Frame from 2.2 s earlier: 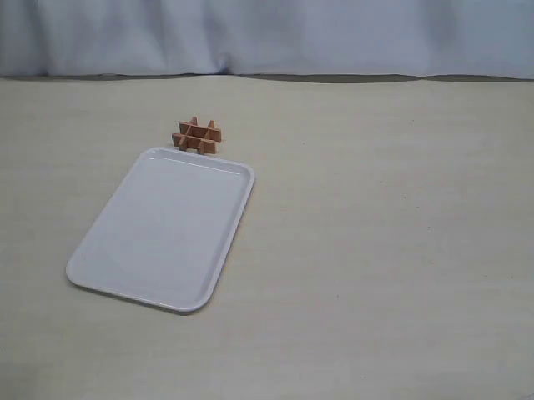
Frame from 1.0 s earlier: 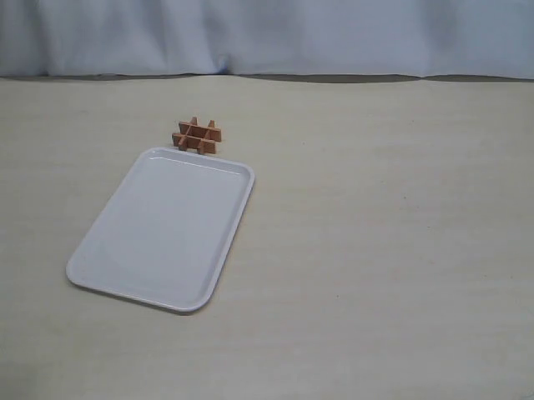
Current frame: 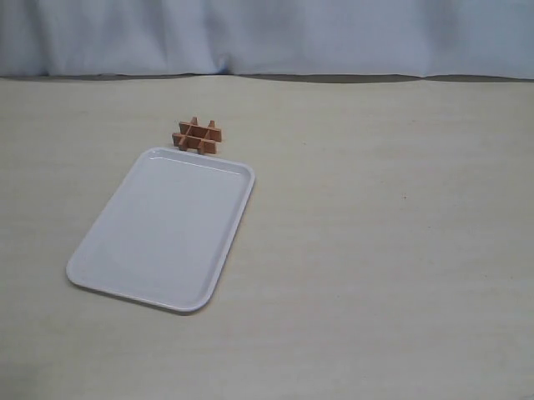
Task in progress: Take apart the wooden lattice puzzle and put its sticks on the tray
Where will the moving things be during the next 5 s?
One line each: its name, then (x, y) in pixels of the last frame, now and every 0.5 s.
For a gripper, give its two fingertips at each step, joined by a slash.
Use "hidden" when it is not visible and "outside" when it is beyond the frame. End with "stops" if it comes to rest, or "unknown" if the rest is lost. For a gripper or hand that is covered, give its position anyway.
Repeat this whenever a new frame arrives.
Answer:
robot's right gripper: outside outside (264, 56)/(268, 56) (188, 105)/(211, 91) (199, 128)/(219, 113) (200, 141)/(218, 125) (194, 163)/(214, 150) (183, 152)/(206, 143) (192, 163)/(214, 152) (182, 146)/(206, 133) (184, 149)/(209, 146)

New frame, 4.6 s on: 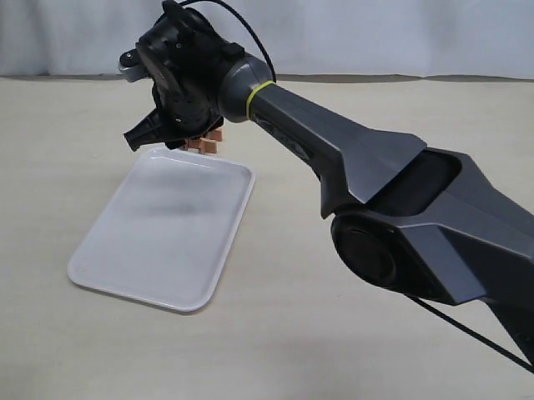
notched wooden stick: (194, 143) hidden hidden hidden hidden (254, 159) (273, 195) (283, 218) stops
notched wooden stick: (200, 132) hidden hidden hidden hidden hidden hidden hidden hidden (274, 204) (274, 203)
notched wooden stick: (206, 138) hidden hidden hidden hidden (263, 152) (283, 187) (293, 208) (290, 210) hidden hidden
notched wooden stick: (189, 134) hidden hidden hidden hidden (245, 153) (264, 189) (273, 212) (269, 213) stops
robot's right gripper: (178, 143)/(203, 132) (186, 148)/(211, 146) (187, 146)/(210, 144) (200, 146)/(204, 146) (227, 150)/(231, 149) (264, 143)/(268, 143) (304, 186)/(308, 184) (297, 225)/(301, 224) (289, 226)/(304, 221) (287, 195)/(308, 178) (298, 197)/(296, 170)

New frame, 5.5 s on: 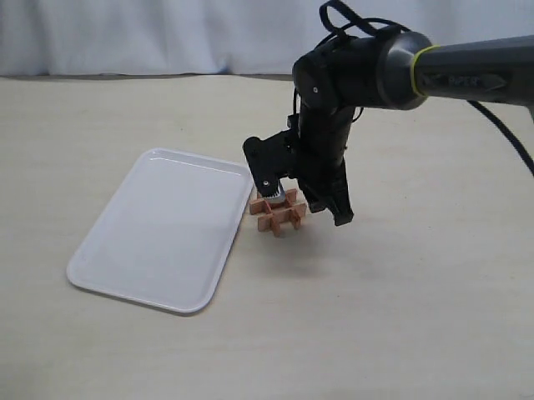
notched wooden stick: (282, 217) (281, 217) (265, 216) (227, 213) (188, 210) (165, 208) stops
notched wooden stick: (274, 202) (274, 202) (274, 202) (274, 201) (274, 201) (274, 201) (274, 201) (273, 201) (272, 199) (254, 179) (159, 127)
robot's right gripper: (316, 211)/(305, 187) (312, 222)/(303, 202) (310, 204)/(308, 200) (191, 167)/(193, 163) (168, 189)/(185, 169) (270, 160)/(269, 130) (304, 187)/(296, 159) (305, 203)/(295, 179) (299, 198)/(298, 194) (297, 179)/(295, 174) (174, 160)/(177, 157)

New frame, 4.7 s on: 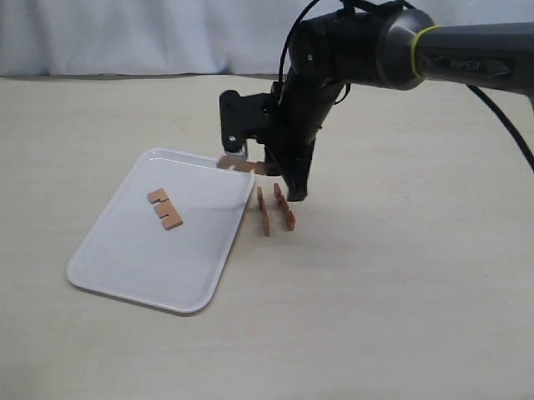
notched wooden stick: (242, 166) (150, 170) (137, 236) stops
notched wooden stick: (285, 207) (285, 207) (285, 207) (287, 199) (292, 180) (297, 162) (251, 158) (172, 164) (171, 244) stops
robot's right gripper: (266, 174)/(266, 169) (163, 189)/(169, 179) (210, 159)/(225, 131) (274, 183)/(298, 164) (274, 205)/(299, 187) (289, 209)/(292, 206) (234, 136)/(238, 134) (169, 169)/(173, 168) (171, 161)/(198, 150) (248, 182)/(279, 161) (252, 222)/(275, 206)

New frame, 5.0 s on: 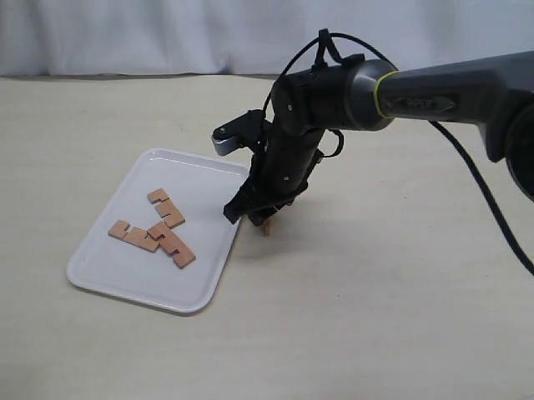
notched wooden stick: (137, 236) (135, 236) (134, 236) (126, 241) (113, 248) stops
notched wooden stick: (264, 211) (260, 174) (228, 143) (175, 192) (164, 227) stops
robot's right gripper: (252, 222)/(275, 206) (260, 194)/(262, 192) (226, 136)/(229, 134) (142, 200)/(158, 188) (272, 166)/(274, 164) (401, 209)/(404, 208) (452, 87)/(456, 86) outside outside outside outside

